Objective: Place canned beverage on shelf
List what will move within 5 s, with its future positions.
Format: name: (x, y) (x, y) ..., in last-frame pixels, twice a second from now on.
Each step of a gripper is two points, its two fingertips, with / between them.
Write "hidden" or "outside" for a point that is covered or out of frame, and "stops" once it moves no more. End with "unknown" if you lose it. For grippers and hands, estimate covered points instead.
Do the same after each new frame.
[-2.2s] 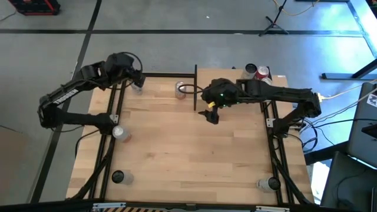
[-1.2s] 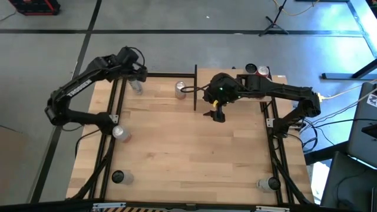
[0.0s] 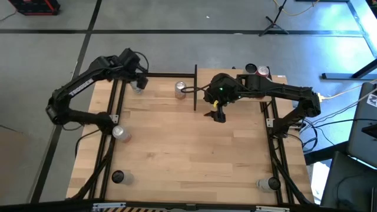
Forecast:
tall silver can with black lid: (122, 177) (122, 177) (122, 177) (122, 177) (122, 177) hidden hidden hidden (153, 168) (168, 159) (178, 153)
robot's left gripper: (133, 77)/(144, 82) (147, 102)/(151, 112) (150, 114)/(152, 126) (136, 141)/(143, 152) (114, 162)/(126, 170) (112, 171)/(124, 181) (114, 170)/(124, 181) (119, 172)/(125, 182) (135, 168)/(138, 178) (164, 148)/(165, 158) (177, 146)/(175, 155)
robot's right gripper: (205, 115)/(204, 100) (201, 114)/(203, 100) (200, 125)/(201, 110) (213, 153)/(211, 137) (217, 164)/(215, 146) (216, 165)/(215, 146) (216, 165)/(215, 146) (216, 164)/(214, 146) (225, 170)/(221, 151) (230, 173)/(227, 155) (229, 174)/(229, 158)

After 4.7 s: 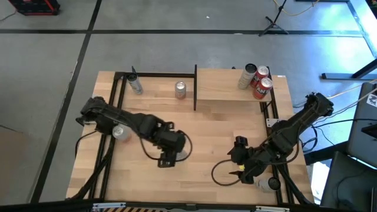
tall silver can with black lid: (178, 153) (177, 153) (176, 154) hidden (176, 154) (176, 154) (176, 154) (176, 154) (176, 153) (177, 150) (189, 138)
robot's left gripper: (174, 145)/(173, 155) (177, 147)/(175, 156) (180, 147)/(176, 158) (179, 146)/(175, 159) (167, 141)/(166, 156) (142, 141)/(142, 155) (136, 145)/(134, 159) stops
robot's right gripper: (230, 173)/(228, 156) (228, 174)/(229, 158) (228, 174)/(228, 158) (228, 174)/(228, 158) (223, 176)/(223, 159) (201, 163)/(203, 147) (182, 150)/(186, 134) (172, 156)/(175, 141) (172, 159)/(175, 144) (172, 153)/(174, 145) (183, 140)/(186, 131)

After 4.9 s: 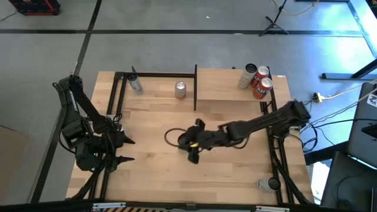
tall silver can with black lid: (184, 144) (209, 117) (233, 93) (246, 87) (249, 85) stops
robot's left gripper: (135, 145)/(134, 159) (136, 144)/(135, 158) (136, 142)/(136, 157) (137, 141)/(137, 155) (138, 139)/(139, 153) (138, 139)/(139, 153) (138, 139)/(139, 153) (139, 139)/(139, 153) (143, 134)/(144, 147) (153, 120)/(158, 131) (168, 111)/(173, 120)
robot's right gripper: (179, 145)/(182, 136) (207, 114)/(212, 106) (231, 87)/(238, 81) (244, 83)/(251, 79) (246, 83)/(253, 80) (247, 80)/(255, 77) (244, 80)/(258, 76) (244, 74)/(255, 69) (208, 109)/(215, 97) (202, 132)/(207, 117) (214, 132)/(215, 114)

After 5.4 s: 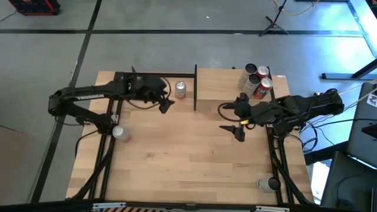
silver and orange can: (180, 90) (180, 90) (180, 90) (180, 90) (180, 90) (178, 87) (176, 84) (182, 98) (199, 118) (208, 130) (210, 136)
robot's left gripper: (168, 94)/(174, 102) (173, 83)/(179, 89) (171, 73)/(177, 80) (175, 74)/(181, 83) (180, 82)/(184, 92) (181, 85)/(184, 92) (175, 78)/(178, 85) (178, 91)/(179, 99) (198, 110)/(201, 120) (209, 125)/(211, 135) (211, 131)/(212, 141)
robot's right gripper: (219, 126)/(223, 109) (218, 119)/(224, 103) (217, 114)/(223, 99) (216, 113)/(223, 99) (216, 113)/(223, 100) (216, 114)/(223, 101) (217, 114)/(224, 101) (219, 114)/(225, 99) (229, 118)/(232, 102) (226, 131)/(228, 117) (227, 140)/(228, 127)

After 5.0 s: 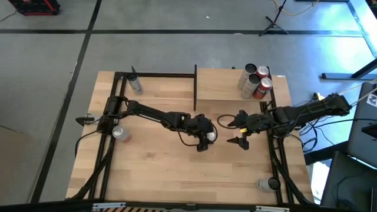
silver and orange can: (210, 136) (209, 137) (209, 138) (209, 138) (210, 137) (212, 131) (215, 123) (218, 111) (223, 93) (228, 76) (228, 78)
robot's left gripper: (211, 131)/(212, 141) (212, 129)/(214, 142) (208, 118)/(209, 134) (191, 110)/(192, 126) (178, 116)/(182, 130) (178, 117)/(182, 131) (179, 116)/(182, 129) (179, 116)/(182, 130) (179, 115)/(182, 129) (179, 112)/(183, 125) (178, 110)/(183, 124)
robot's right gripper: (227, 140)/(228, 127) (227, 140)/(228, 126) (224, 138)/(225, 125) (217, 141)/(218, 127) (208, 142)/(211, 128) (205, 141)/(208, 130) (209, 134)/(210, 124) (219, 104)/(221, 93) (230, 77)/(233, 67) (225, 77)/(227, 68) (224, 80)/(226, 71)

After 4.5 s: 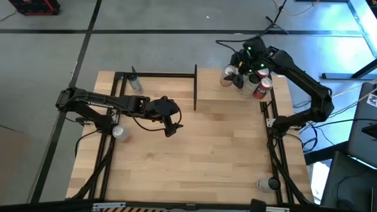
robot's left gripper: (179, 112)/(183, 125) (178, 110)/(183, 124) (178, 110)/(183, 124) (178, 110)/(183, 124) (179, 110)/(183, 124) (180, 106)/(184, 120) (173, 102)/(177, 116) (136, 107)/(142, 121) (122, 115)/(127, 128) (119, 122)/(119, 135) (119, 123)/(118, 136)
robot's right gripper: (225, 77)/(227, 68) (224, 80)/(226, 71) (224, 82)/(226, 73) (225, 80)/(227, 68) (228, 77)/(230, 65) (229, 75)/(233, 62) (223, 102)/(223, 87) (222, 113)/(220, 98) (217, 118)/(218, 104) (211, 115)/(214, 103) (211, 114)/(214, 102)

